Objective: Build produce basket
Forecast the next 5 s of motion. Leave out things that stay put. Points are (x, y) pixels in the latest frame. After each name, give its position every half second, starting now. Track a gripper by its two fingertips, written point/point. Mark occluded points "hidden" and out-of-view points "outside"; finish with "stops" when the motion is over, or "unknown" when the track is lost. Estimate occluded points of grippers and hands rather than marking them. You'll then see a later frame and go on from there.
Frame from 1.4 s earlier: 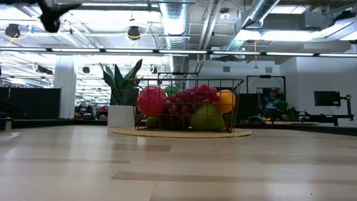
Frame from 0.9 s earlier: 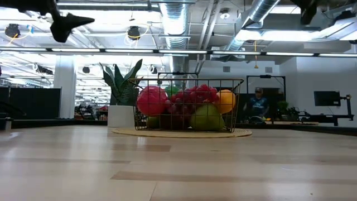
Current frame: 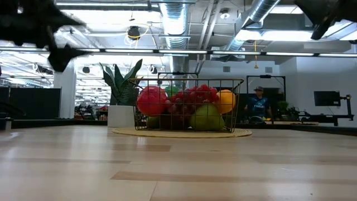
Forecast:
robot's left gripper: (92, 50)/(86, 26) (94, 67)/(91, 47) stops
robot's right gripper: outside (296, 11)/(286, 29) (288, 35)/(282, 50) stops

